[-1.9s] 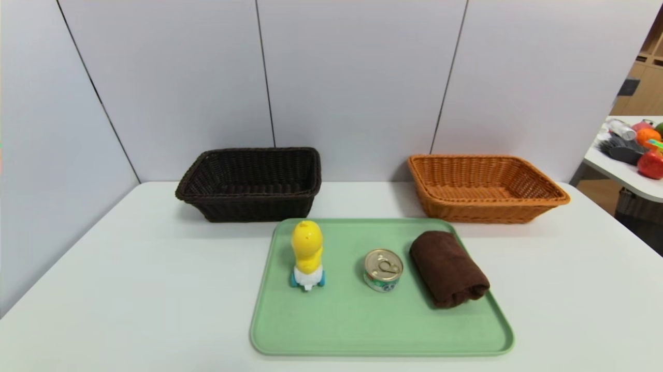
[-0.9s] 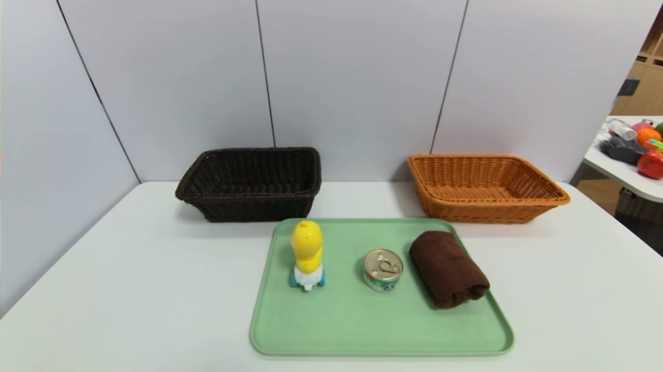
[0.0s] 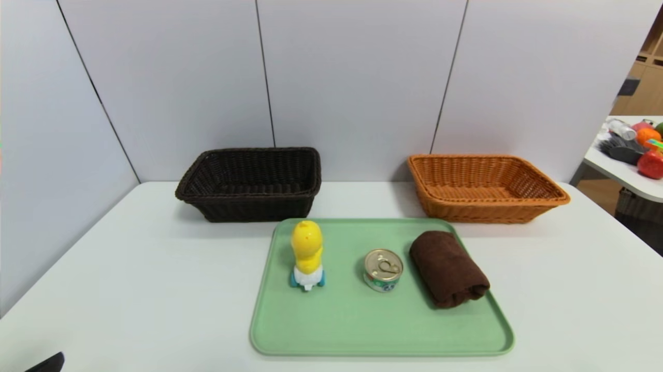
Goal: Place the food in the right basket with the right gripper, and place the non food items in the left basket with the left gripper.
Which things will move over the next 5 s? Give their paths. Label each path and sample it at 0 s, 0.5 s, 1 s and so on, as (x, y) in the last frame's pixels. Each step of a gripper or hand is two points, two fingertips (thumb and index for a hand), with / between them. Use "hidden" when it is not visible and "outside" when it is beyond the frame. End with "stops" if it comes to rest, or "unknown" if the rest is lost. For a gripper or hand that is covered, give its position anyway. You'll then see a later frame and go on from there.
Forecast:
left gripper: (62, 354)/(88, 371) (114, 259)/(153, 307) (236, 250)/(268, 301) (298, 250)/(338, 297) (292, 252)/(335, 297) (283, 250)/(332, 285) (279, 248)/(336, 270) (276, 249)/(335, 264) (274, 250)/(334, 262) (273, 252)/(333, 261) (275, 248)/(335, 255)
right gripper: outside (615, 327)/(661, 308) (572, 293)/(628, 278) (554, 290)/(609, 277) (553, 291)/(607, 279) (553, 292)/(608, 280) (556, 292)/(612, 279) (558, 291)/(614, 278) (559, 290)/(615, 278) (561, 291)/(618, 278) (565, 292)/(621, 278)

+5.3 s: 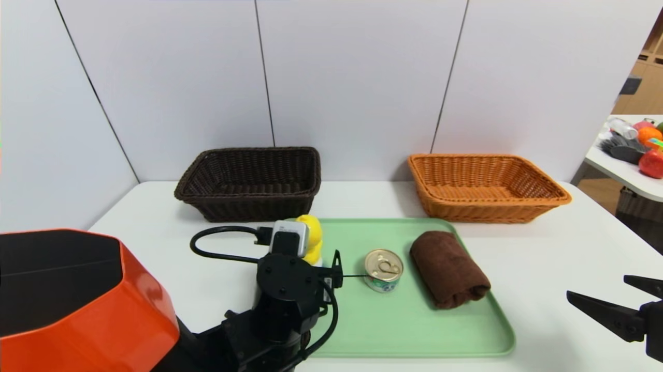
yellow duck toy: (308, 249) (308, 249) (308, 249) (308, 249) (308, 249) (308, 249) (308, 248) (306, 236) (295, 210) (271, 181) (248, 151)
left gripper: (276, 246)/(337, 251) (278, 251)/(339, 255) (277, 246)/(338, 249) (278, 242)/(337, 243) (281, 240)/(338, 242) (288, 239)/(332, 240) (293, 237)/(327, 238) (290, 224)/(324, 226) (280, 198)/(314, 201) (259, 174)/(292, 177) (237, 150)/(269, 152)

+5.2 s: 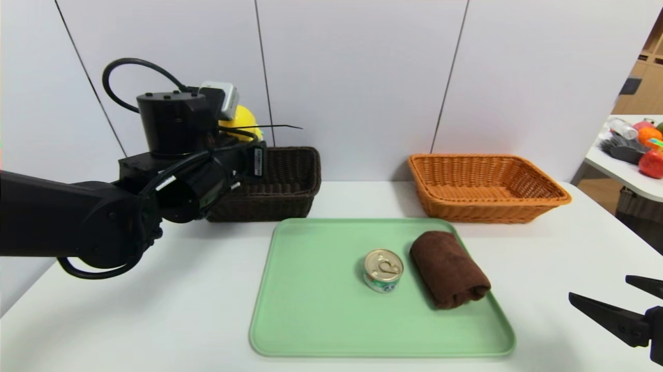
yellow duck toy: (238, 139) (239, 143) (240, 148) (246, 158) (250, 164) (250, 169) (251, 174) stops
left gripper: (229, 141)/(260, 143) (227, 146)/(255, 148) (229, 150)/(255, 152) (234, 157)/(259, 159) (238, 162)/(263, 164) (232, 162)/(265, 166) (227, 162)/(266, 167) (220, 152)/(259, 157) (220, 155)/(258, 166) (208, 199)/(253, 222) (194, 248)/(247, 284)
right gripper: (569, 295)/(626, 278) (573, 294)/(630, 276) (574, 293)/(631, 276) (574, 293)/(631, 276) (574, 293)/(631, 276) (573, 293)/(630, 276) (573, 293)/(630, 277) (574, 294)/(631, 277) (577, 295)/(633, 276) (556, 294)/(607, 270) (531, 293)/(576, 262)

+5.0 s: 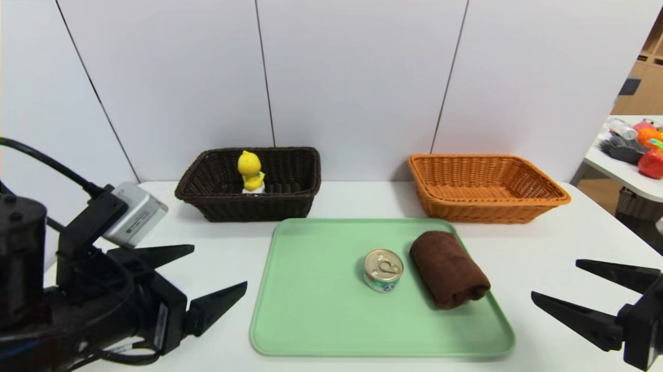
left gripper: (194, 248)/(247, 284) (188, 280)/(232, 335) (185, 279)/(229, 335) stops
right gripper: (531, 293)/(576, 262) (454, 284)/(491, 243) (420, 281)/(459, 245) (390, 279)/(431, 248) (363, 277)/(406, 251) (359, 276)/(403, 251) (356, 277)/(402, 253) (354, 277)/(401, 253) (354, 275)/(401, 252) stops

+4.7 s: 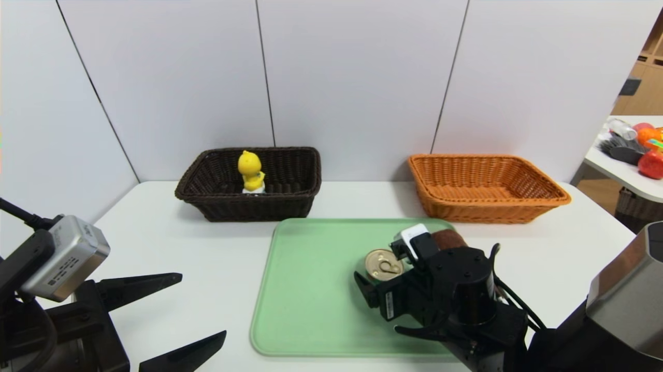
small tin can: (382, 270) (382, 269) (384, 266) (387, 257) (404, 215) (436, 187) (470, 163) (477, 169) (475, 168) (472, 169) (462, 184)
right gripper: (354, 272)/(402, 249) (356, 271)/(402, 249) (364, 269)/(398, 253) (366, 260)/(401, 244) (381, 215)/(417, 203) (414, 187)/(449, 179) (449, 162)/(482, 158) (460, 169)/(489, 165) (459, 168)/(487, 165) (458, 168)/(485, 164) (452, 172)/(490, 166)
human hand: outside (645, 122)/(632, 121) (655, 122)/(646, 121) outside outside outside outside outside outside (648, 123)/(634, 113) (618, 139)/(603, 132)

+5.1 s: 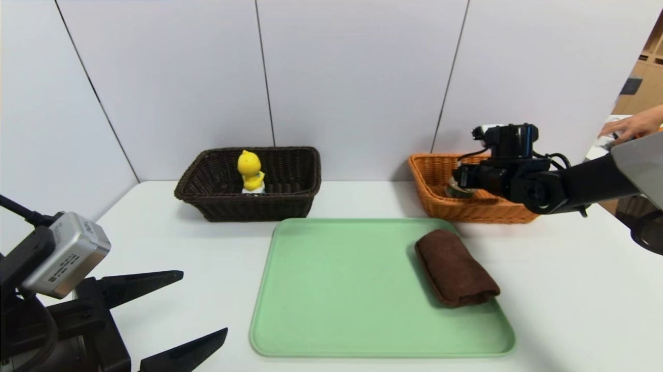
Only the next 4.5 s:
left gripper: (183, 274)/(228, 330) (182, 269)/(227, 323) (183, 259)/(228, 314) (211, 245)/(257, 297) (238, 230)/(286, 280) (269, 217)/(318, 264) (359, 229)/(401, 261) (422, 250)/(465, 277) (436, 259)/(496, 272) (440, 262)/(499, 271)
right gripper: (452, 173)/(491, 166) (458, 160)/(494, 155) (474, 146)/(512, 142) (509, 168)/(551, 162) (544, 189)/(591, 183) (576, 210)/(627, 203) (568, 213)/(623, 207) (558, 224)/(621, 220) (553, 234)/(615, 234) (548, 234)/(611, 235)
human hand: (614, 142)/(599, 134) (626, 136)/(603, 134) outside outside outside (625, 142)/(617, 139) (632, 137)/(624, 131) outside outside outside

